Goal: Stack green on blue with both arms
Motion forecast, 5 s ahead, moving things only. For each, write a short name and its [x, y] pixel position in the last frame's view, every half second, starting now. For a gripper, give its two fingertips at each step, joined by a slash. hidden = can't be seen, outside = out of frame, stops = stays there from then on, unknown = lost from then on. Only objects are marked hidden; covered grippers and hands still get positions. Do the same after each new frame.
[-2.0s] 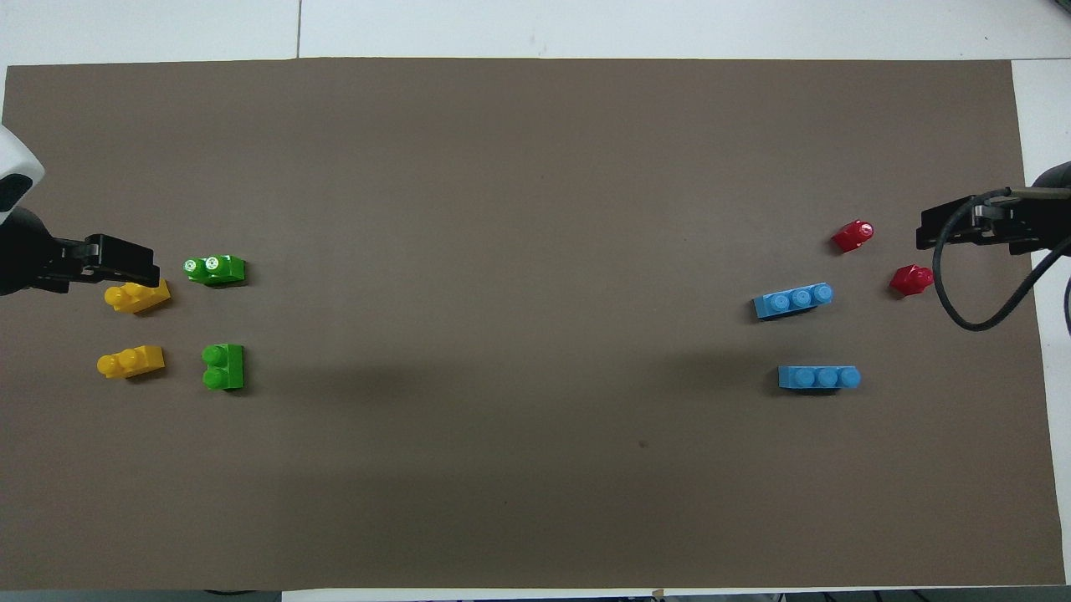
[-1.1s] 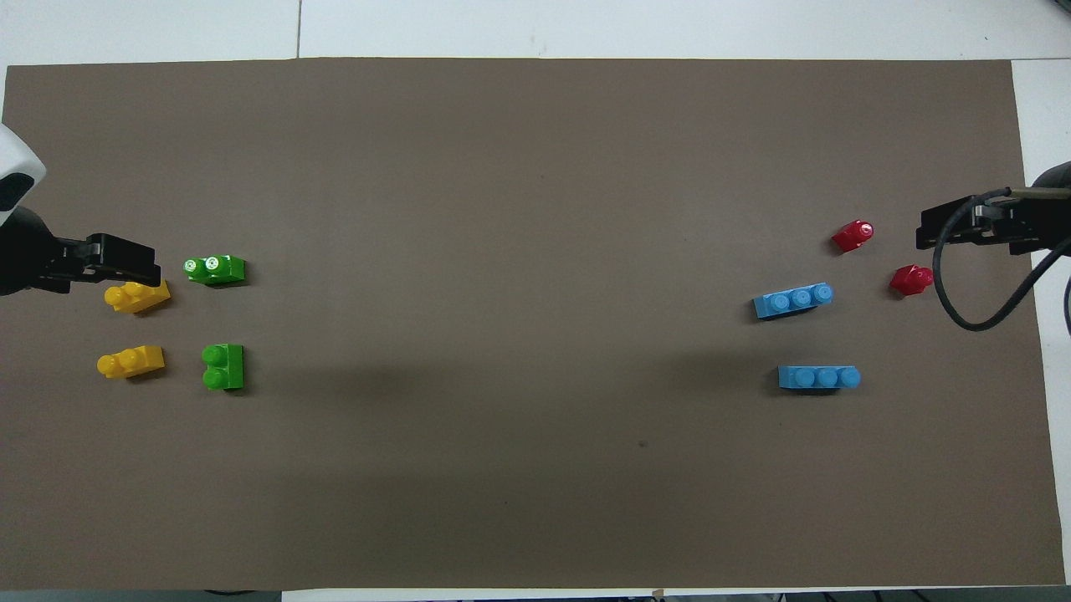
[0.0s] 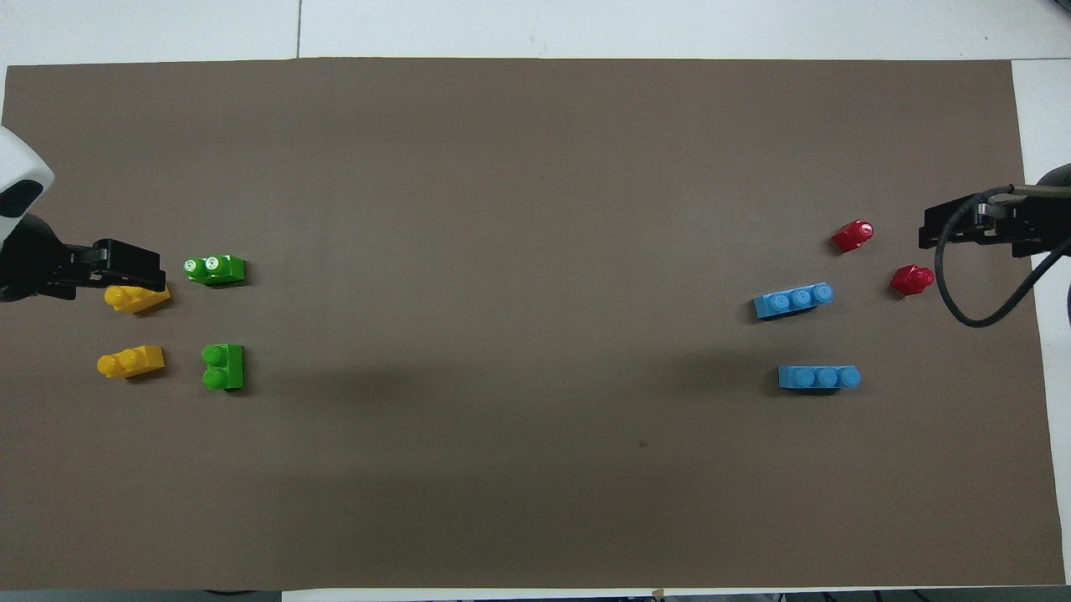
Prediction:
robot's left gripper: [155, 280]/[70, 288] [169, 318]/[91, 328] [188, 337]/[116, 349] [217, 346]/[150, 357] [229, 345]/[168, 357] [241, 348]/[181, 362] [244, 351]/[186, 365] [244, 351]/[186, 364] [250, 351]/[192, 363] stops
robot's right gripper: [1014, 246]/[926, 237] [996, 279]/[921, 233] [936, 305]/[900, 233] [900, 300]/[879, 233] [866, 305]/[851, 241] [846, 316]/[832, 255] [837, 321]/[825, 261] [822, 326]/[807, 268] [818, 322]/[805, 275] [807, 312]/[801, 286] [803, 298]/[798, 277]

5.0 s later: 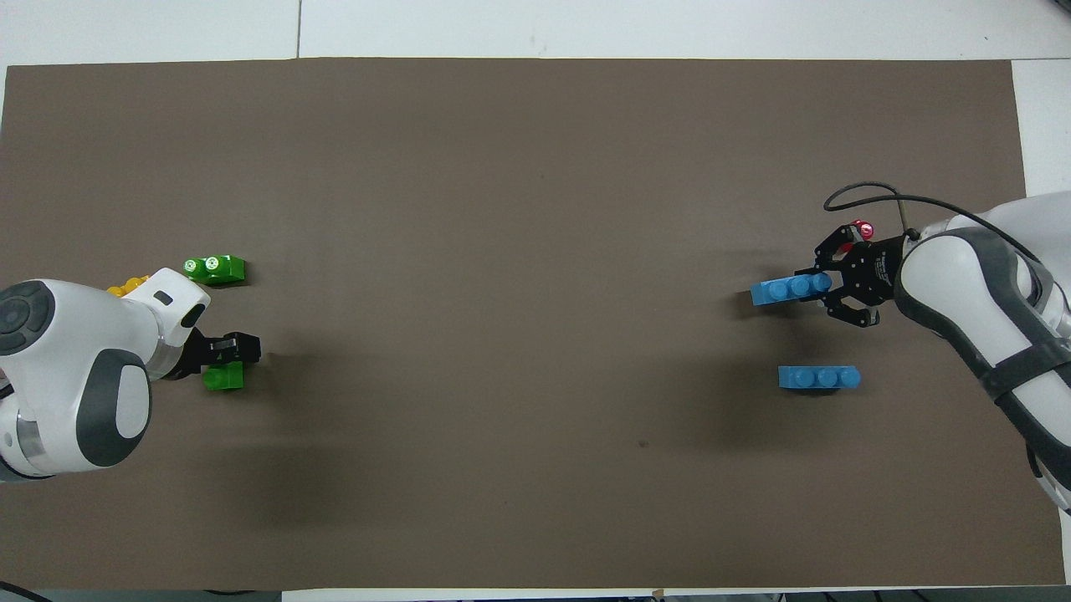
green brick: [223, 366] [227, 368] [213, 347] [244, 320] [305, 309] [359, 298] [438, 294] [492, 307] [515, 316] hidden hidden
long blue brick: [790, 289] [676, 280] [583, 290] [552, 306] [534, 320] [529, 332] stops
robot's left gripper: [250, 352]/[197, 363] [240, 361]/[218, 365] [225, 340]/[203, 348] [245, 304]/[227, 320] [297, 291]/[285, 313] [350, 283]/[346, 308] [434, 282]/[436, 307] [488, 298]/[492, 321] [508, 301]/[512, 323] stops
robot's right gripper: [802, 296]/[797, 275] [694, 284]/[689, 261] [591, 303]/[590, 279] [566, 320]/[566, 297] [544, 334]/[544, 312] [542, 343]/[543, 321] stops

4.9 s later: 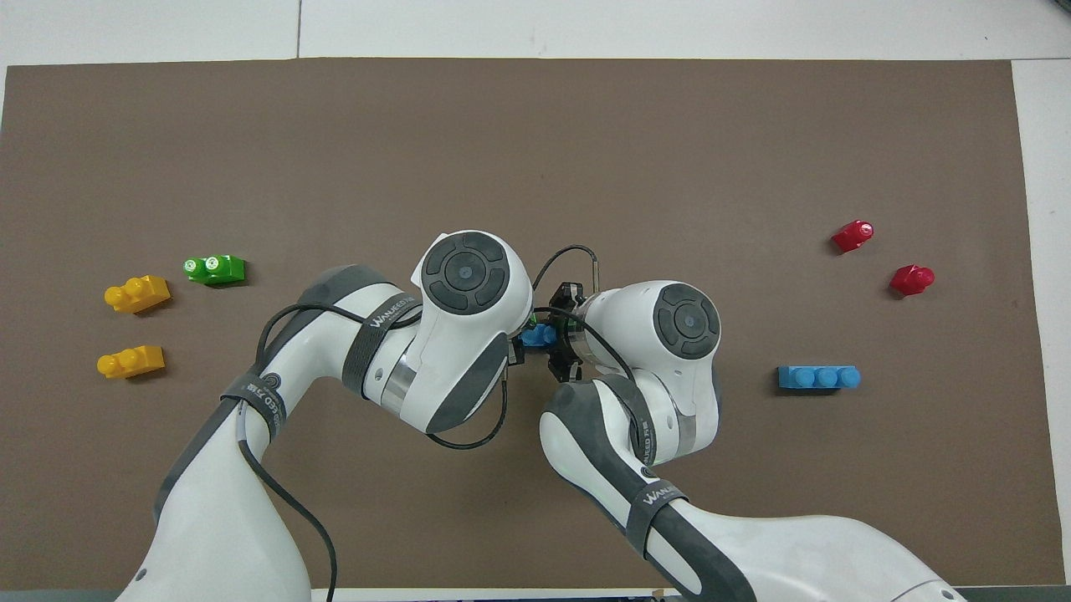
robot's left gripper: [507, 305]/[511, 327] [507, 305]/[511, 328] [516, 324]/[519, 346] [515, 323]/[517, 346] [516, 323]/[516, 345] [517, 322]/[516, 345] [495, 302]/[493, 362] [381, 255]/[381, 325] [254, 267]/[217, 337] [164, 276]/[99, 328] [146, 306]/[65, 333]
robot's right gripper: [544, 346]/[545, 325] [544, 346]/[545, 325] [544, 348]/[545, 326] [545, 348]/[545, 326] [544, 348]/[545, 327] [544, 348]/[545, 327] [550, 358]/[551, 316] [564, 357]/[567, 300] [632, 338]/[637, 274] [726, 292]/[717, 218] [837, 264]/[791, 198]

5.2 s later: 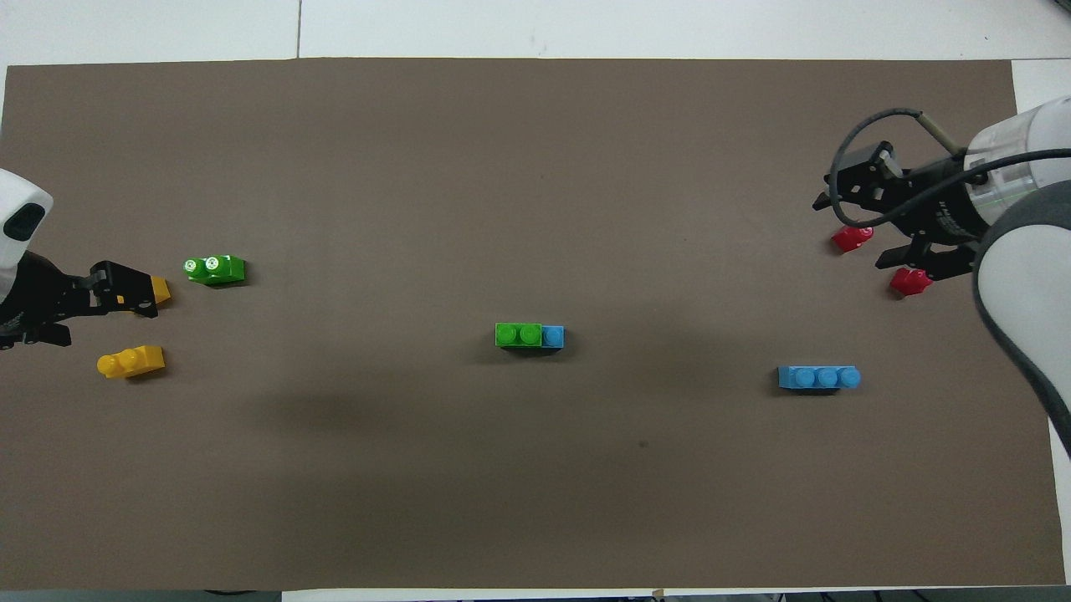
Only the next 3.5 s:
robot's left gripper: [146, 307]/[65, 334] [149, 308]/[67, 335] [156, 308]/[74, 325] [152, 288]/[69, 302] [142, 292]/[60, 301] [138, 275]/[57, 282] [131, 261]/[47, 267] [131, 260]/[47, 266]
robot's right gripper: [877, 257]/[820, 204] [971, 248]/[889, 233] [991, 252]/[904, 253] [996, 261]/[910, 262] [1002, 262]/[915, 262] stops

